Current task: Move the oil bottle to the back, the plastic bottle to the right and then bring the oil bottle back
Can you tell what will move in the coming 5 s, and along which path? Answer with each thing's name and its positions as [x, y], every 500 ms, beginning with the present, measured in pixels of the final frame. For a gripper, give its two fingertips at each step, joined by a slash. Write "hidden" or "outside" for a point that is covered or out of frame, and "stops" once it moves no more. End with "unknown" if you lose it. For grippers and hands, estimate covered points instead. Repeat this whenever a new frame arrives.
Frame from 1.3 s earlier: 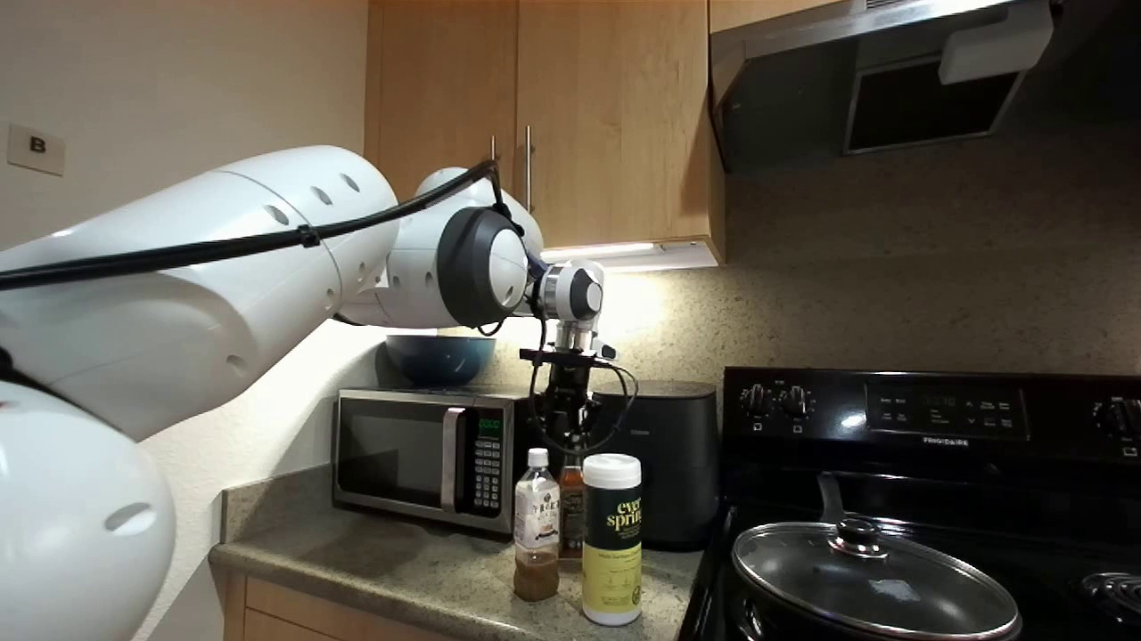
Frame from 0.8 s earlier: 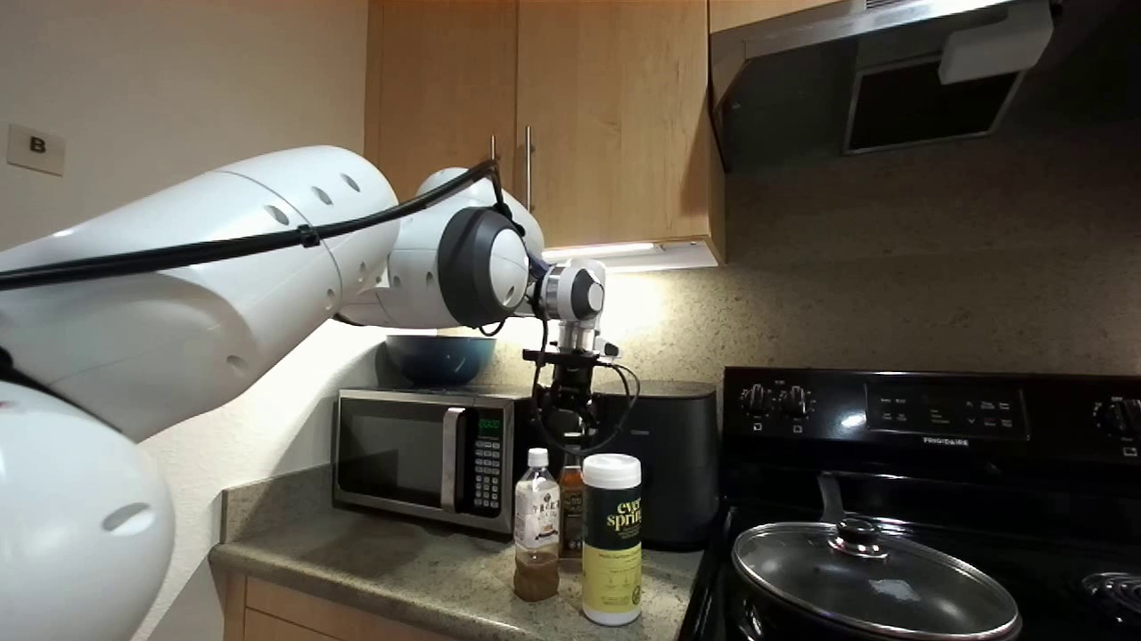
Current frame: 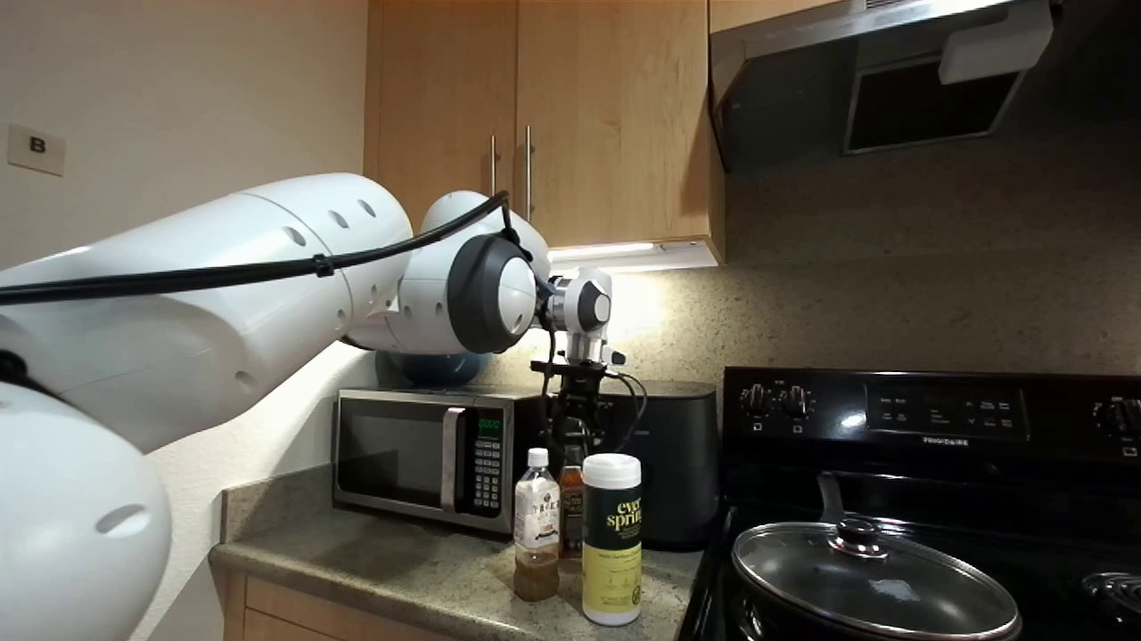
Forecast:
glass oil bottle: [572, 500] [572, 500] [572, 500] [572, 500] [571, 500] [570, 500] [568, 498] [566, 486] [562, 469] [554, 462] [547, 460]
gripper: [592, 458]/[556, 450] [584, 457]/[565, 454] [588, 458]/[563, 452] [592, 458]/[554, 449] [585, 461]/[554, 454] [574, 463]/[558, 459] [574, 463]/[557, 459] [574, 449]/[557, 445] [568, 432]/[553, 428] [563, 431]/[548, 427] [553, 428]/[537, 424]

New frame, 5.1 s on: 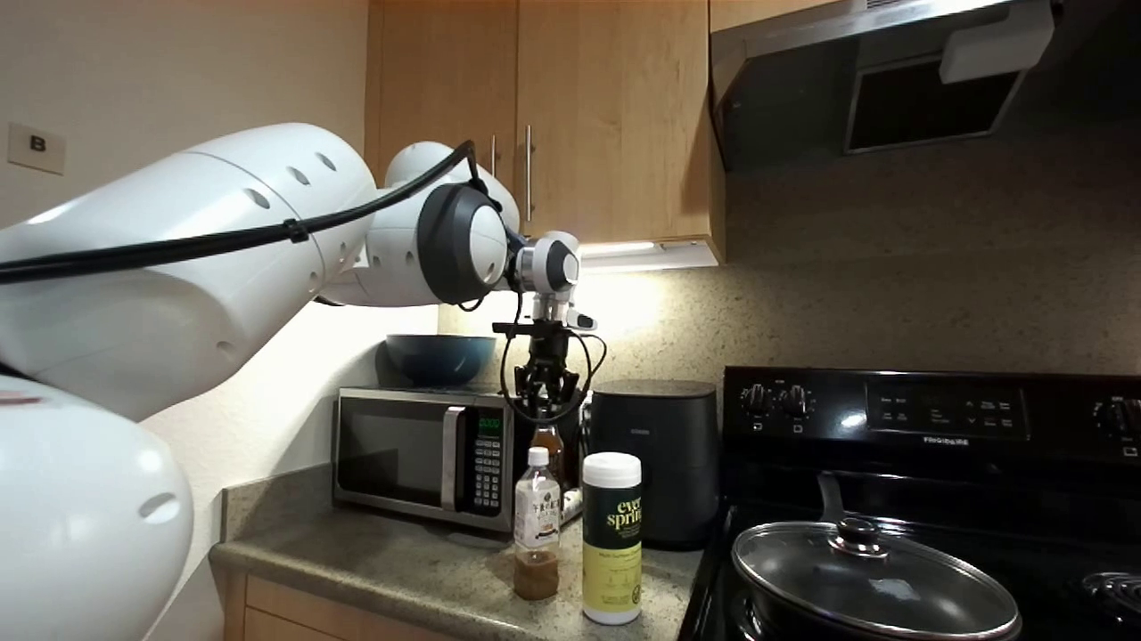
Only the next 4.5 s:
glass oil bottle: [546, 459] [535, 456] [528, 465] [525, 474] [503, 501] [481, 514] [471, 519] stops
gripper: [549, 425]/[534, 423] [538, 419]/[522, 417] [530, 430]/[515, 427] [528, 434]/[513, 432] [501, 464]/[485, 462] [483, 470]/[466, 468] [471, 474]/[454, 471] [472, 475]/[454, 472] [488, 470]/[453, 463] [492, 448]/[452, 442]

